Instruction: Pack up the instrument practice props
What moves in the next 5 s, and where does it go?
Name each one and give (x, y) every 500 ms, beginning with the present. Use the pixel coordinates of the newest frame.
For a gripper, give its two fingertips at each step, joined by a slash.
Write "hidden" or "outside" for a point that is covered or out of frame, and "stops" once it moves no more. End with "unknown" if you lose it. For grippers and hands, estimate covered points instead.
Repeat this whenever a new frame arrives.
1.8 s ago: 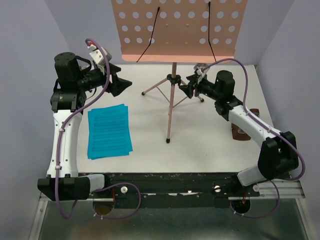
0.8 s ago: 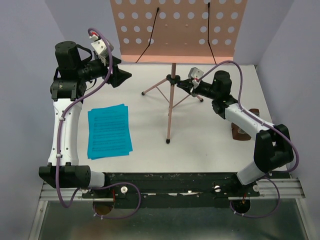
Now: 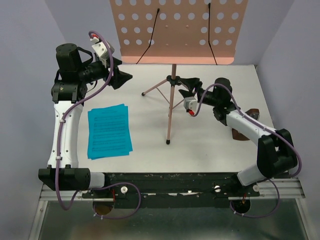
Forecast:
robot's left gripper: (122, 62)/(132, 75) (122, 64)/(132, 77) (120, 68)/(130, 81) (118, 69)/(129, 83) stops
robot's right gripper: (179, 90)/(180, 79) (193, 96)/(199, 89) (190, 81)/(190, 80) (182, 81)/(181, 83) (180, 81)/(179, 84) (179, 83)/(178, 85) (177, 85)/(177, 85) (177, 82)/(178, 81) (178, 79)/(179, 75) (180, 83)/(181, 81) (183, 85)/(189, 72)

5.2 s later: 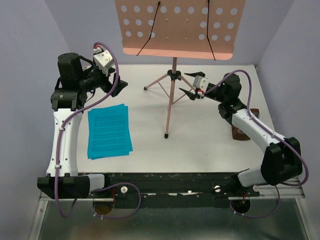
robot's right gripper: (180, 88)/(185, 74) (176, 91)/(180, 78) (174, 90)/(177, 78) (174, 86)/(175, 79) (174, 87)/(174, 87) (181, 106)/(181, 99) (184, 91)/(188, 87) (179, 77)/(183, 75) (178, 77)/(181, 75) (175, 78)/(176, 77) (176, 85)/(176, 83)

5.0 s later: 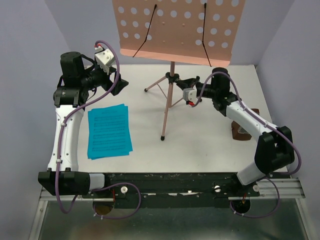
robot's right gripper: (176, 85)/(176, 83) (178, 102)/(175, 94) (179, 83)/(186, 72) (176, 80)/(184, 74) (180, 77)/(186, 75) (187, 81)/(193, 80) (187, 76)/(198, 78) (184, 70)/(194, 73) (180, 71)/(190, 72) (180, 74)/(189, 75) (180, 75)/(189, 78)

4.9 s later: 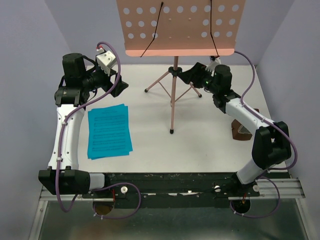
robot's right gripper: (180, 75)/(189, 78) (186, 91)/(196, 97) (187, 79)/(197, 83) (186, 69)/(196, 72) (183, 72)/(192, 75) (181, 79)/(191, 81) (185, 87)/(196, 87) (187, 72)/(196, 69) (184, 71)/(194, 68) (182, 73)/(191, 70) (183, 87)/(193, 84)

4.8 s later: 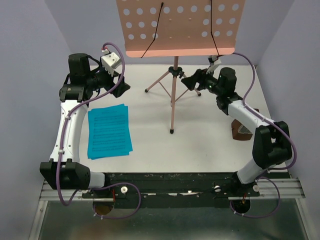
pink music stand: (178, 52) (177, 51) (177, 51) (177, 50) (172, 52) (167, 53) (160, 58) (163, 66) (170, 78) (174, 93) (176, 108)
robot's left gripper: (119, 75)/(130, 86) (121, 79)/(132, 91) (122, 96)/(131, 107) (134, 110)/(142, 120) (163, 103)/(170, 112) (170, 95)/(176, 100) (165, 107)/(166, 108) (165, 118)/(167, 119) (169, 111)/(172, 111) (173, 116)/(176, 115) (174, 128)/(177, 128)
robot's right gripper: (182, 80)/(191, 77) (183, 82)/(192, 74) (175, 68)/(183, 60) (167, 59)/(171, 55) (166, 60)/(168, 58) (159, 62)/(161, 60) (153, 68)/(155, 67) (156, 82)/(159, 82) (165, 90)/(167, 90) (167, 98)/(169, 99) (167, 115)/(169, 116)

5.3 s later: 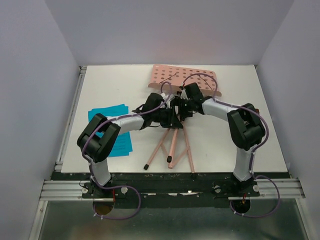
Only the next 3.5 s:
pink music stand: (181, 109) (187, 109) (190, 109) (190, 110) (187, 110) (181, 109) (164, 109) (159, 108)
robot's left gripper: (180, 127)/(183, 127) (182, 120)/(192, 126) (157, 112)/(166, 122) (144, 118)/(154, 127) (141, 116)/(152, 125) (141, 116)/(152, 124) (141, 114)/(152, 122) (140, 109)/(151, 118)
robot's right gripper: (166, 116)/(178, 117) (176, 113)/(190, 113) (180, 125)/(195, 125) (172, 130)/(187, 131) (172, 131)/(186, 132) (171, 133)/(183, 132) (169, 132)/(169, 132) (164, 126)/(172, 125)

